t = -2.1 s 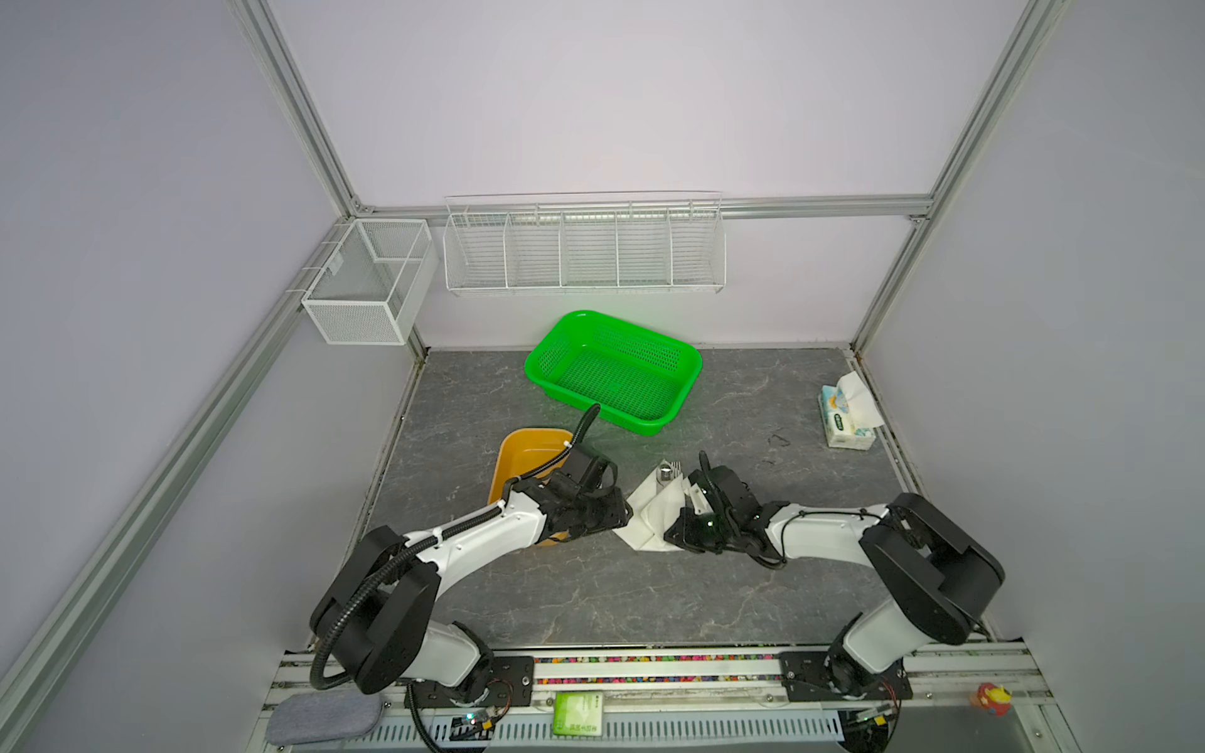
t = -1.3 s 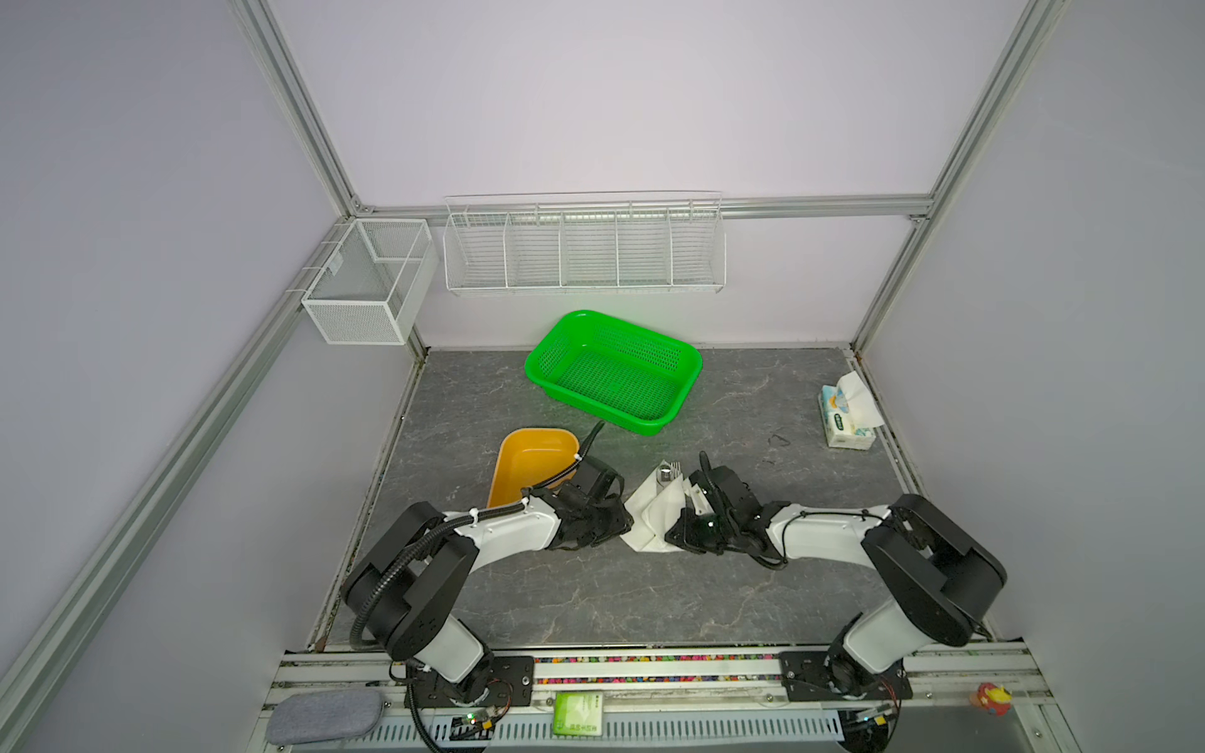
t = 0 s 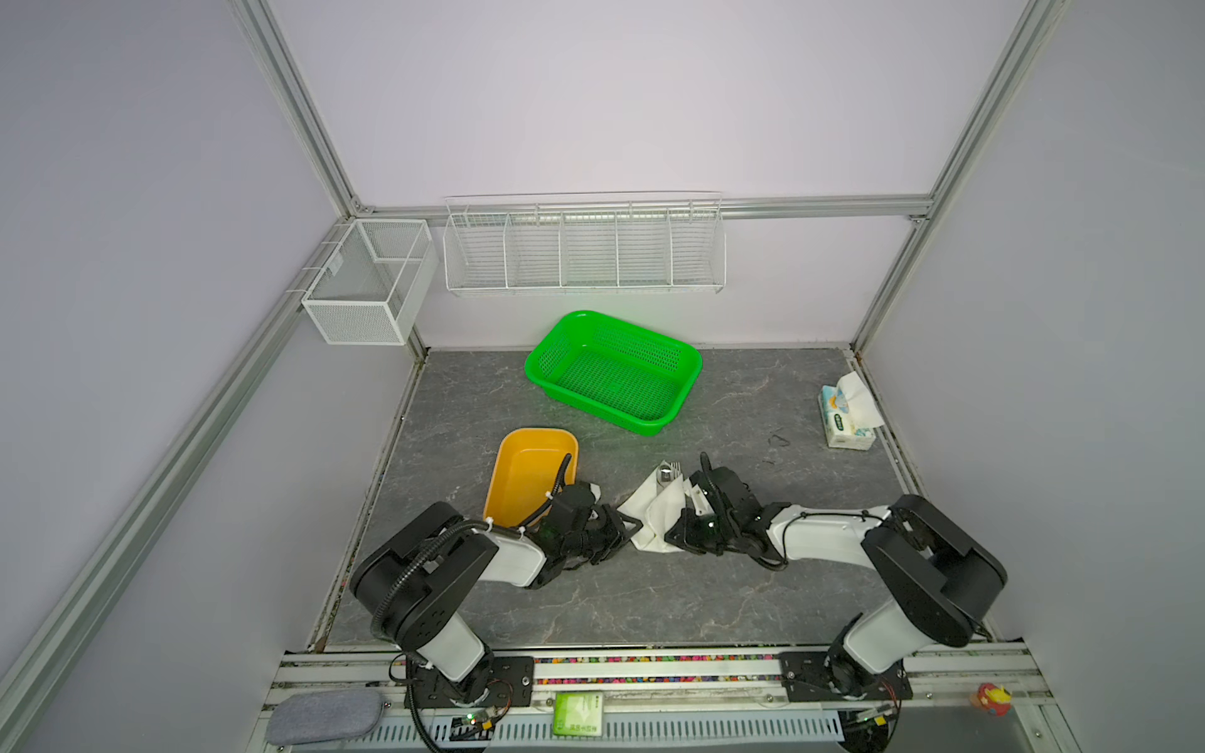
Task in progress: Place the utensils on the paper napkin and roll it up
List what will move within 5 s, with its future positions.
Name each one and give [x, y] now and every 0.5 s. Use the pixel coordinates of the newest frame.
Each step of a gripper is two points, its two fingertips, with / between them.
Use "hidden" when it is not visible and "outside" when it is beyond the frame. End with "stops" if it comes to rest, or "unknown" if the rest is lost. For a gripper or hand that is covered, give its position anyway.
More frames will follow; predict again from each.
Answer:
white paper napkin: [655, 516] [661, 514] [665, 514] [668, 514] [672, 514] [675, 514] stops
left gripper: [642, 521]/[631, 537] [644, 508]/[638, 516] [654, 510]/[648, 517] [664, 511]/[658, 518] [674, 512]/[668, 520] [682, 510]/[676, 518] [689, 508]/[683, 516] [691, 512]/[686, 518] stops
right gripper: [665, 535]/[668, 540] [665, 535]/[668, 540] [666, 535]/[670, 541] [667, 535]/[671, 542] [668, 535]/[672, 542] [675, 537]/[678, 544] [682, 538]/[683, 546] [679, 538]/[683, 545] [685, 537]/[688, 543] [690, 540]/[692, 548] [695, 534]/[697, 541]

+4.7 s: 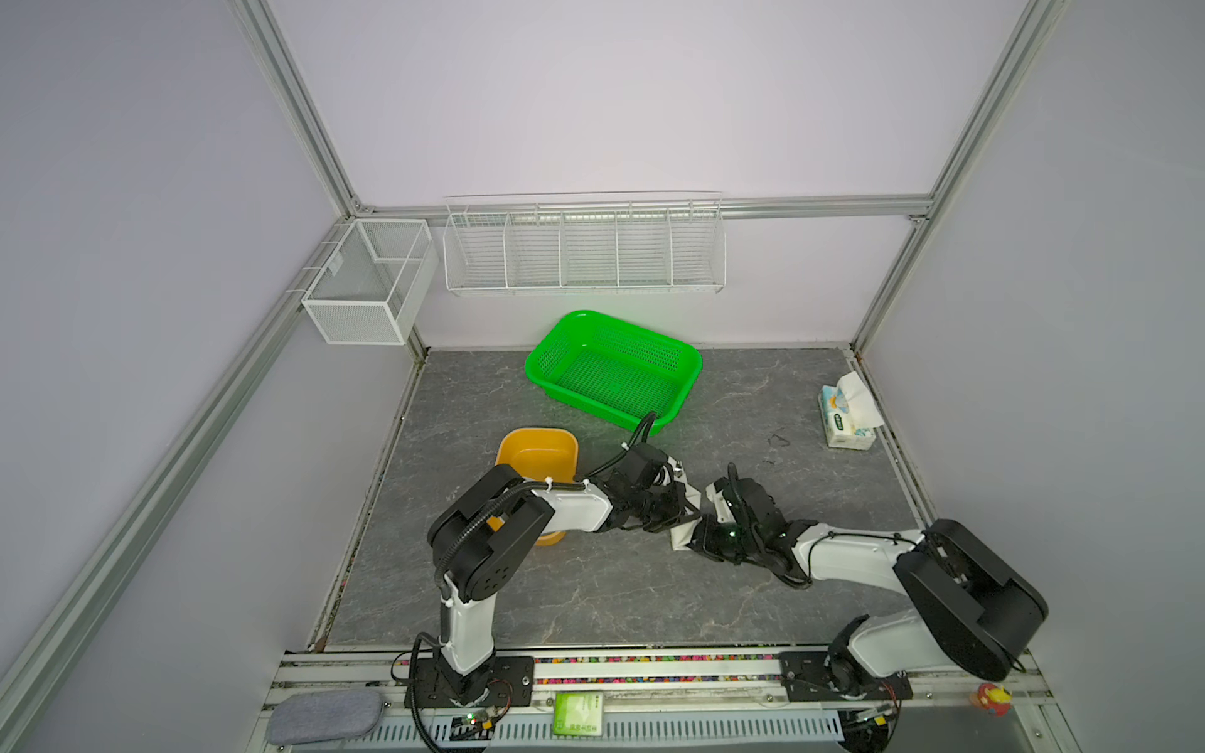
right gripper: [689, 540]/[691, 548] [699, 529]/[700, 537] [691, 525]/[693, 532] [691, 528]/[692, 535] [691, 530]/[694, 538] [691, 531]/[695, 538] [691, 527]/[695, 535] [691, 519]/[695, 526] [691, 510]/[695, 517] stops

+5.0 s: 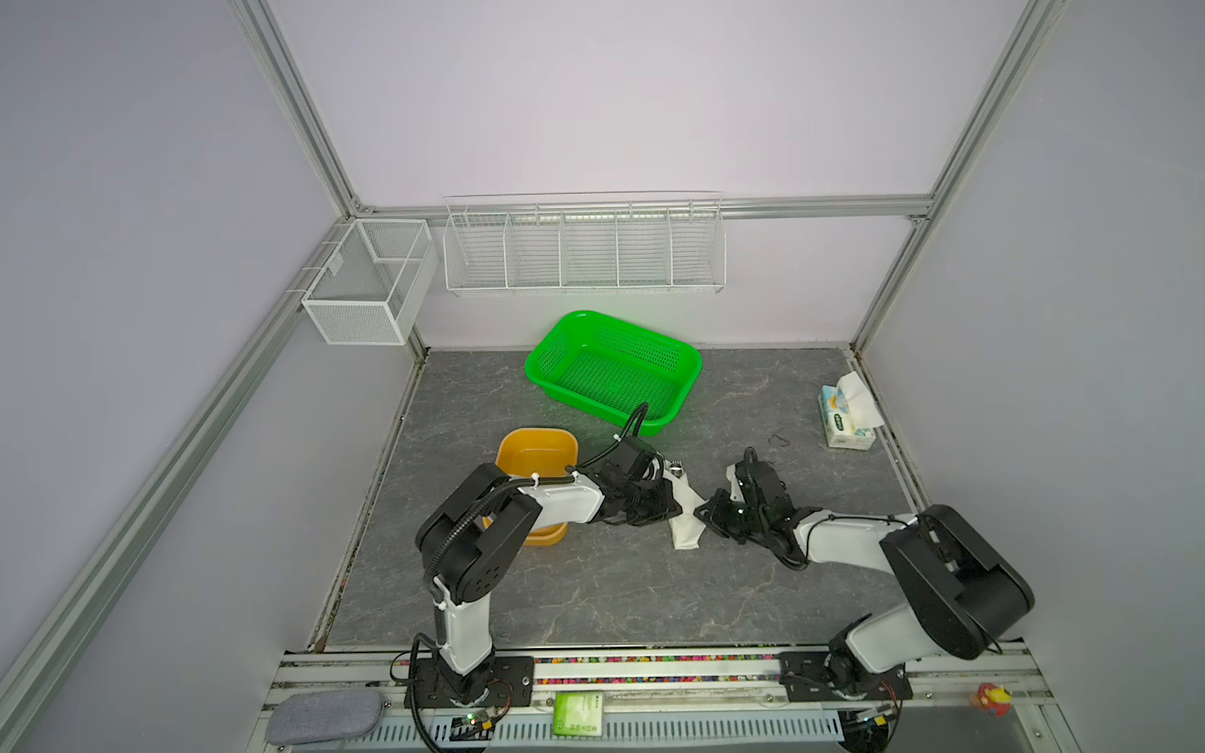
white paper napkin: [685, 512] [683, 512] [682, 512] [682, 512] [681, 511] [680, 510] [679, 509] [679, 508] [683, 505] [684, 489] [682, 472]
metal spoon: [680, 503] [680, 503] [679, 501] [678, 501] [678, 501] [678, 501] [678, 500] [679, 499] [681, 494] [681, 475] [678, 457]
metal fork: [678, 503] [678, 501] [677, 500] [676, 499] [676, 499] [676, 499] [676, 498] [677, 497] [679, 492] [679, 473] [676, 455]
left gripper: [683, 508]/[678, 516] [682, 510]/[676, 518] [682, 510]/[676, 518] [682, 510]/[676, 518] [679, 510]/[673, 518] [674, 513]/[668, 520] [675, 514]/[670, 521] [670, 509]/[664, 518] [659, 496]/[654, 508] [665, 470]/[661, 481] [680, 442]/[675, 450]
right gripper: [693, 508]/[697, 516] [689, 505]/[693, 512] [682, 502]/[686, 510] [679, 501]/[682, 509] [682, 503]/[683, 510] [680, 503]/[682, 510] [679, 503]/[681, 509] [679, 502]/[680, 508] [680, 498]/[682, 505] [680, 480]/[682, 486] [677, 462]/[679, 468]

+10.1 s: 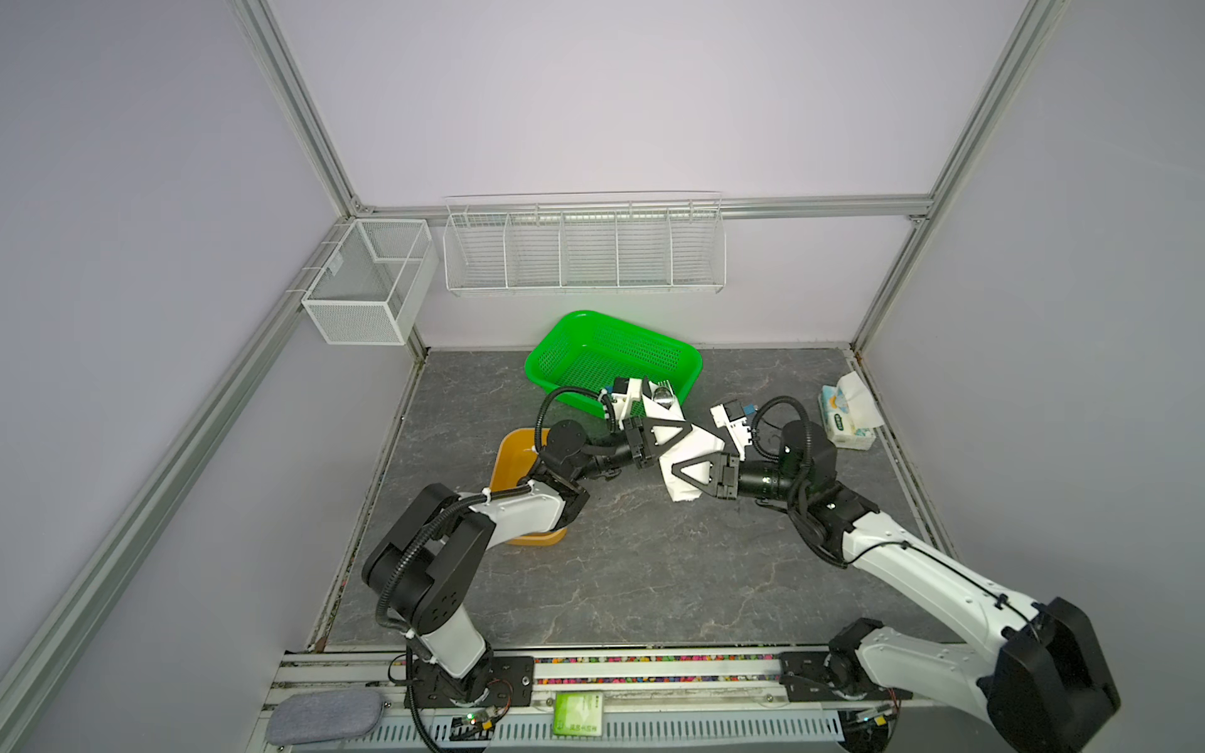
white paper napkin: [682, 450] [682, 450] [678, 444] [675, 444] [672, 441] stops
right gripper: [672, 465]/[674, 473] [676, 465]/[678, 474] [687, 461]/[689, 469] [690, 459]/[692, 467] [694, 459]/[696, 467] [736, 433]/[726, 447] [681, 446]/[680, 456] [668, 448]/[669, 456] [663, 447]/[665, 455] [660, 446]/[662, 454] [673, 448]/[672, 457]

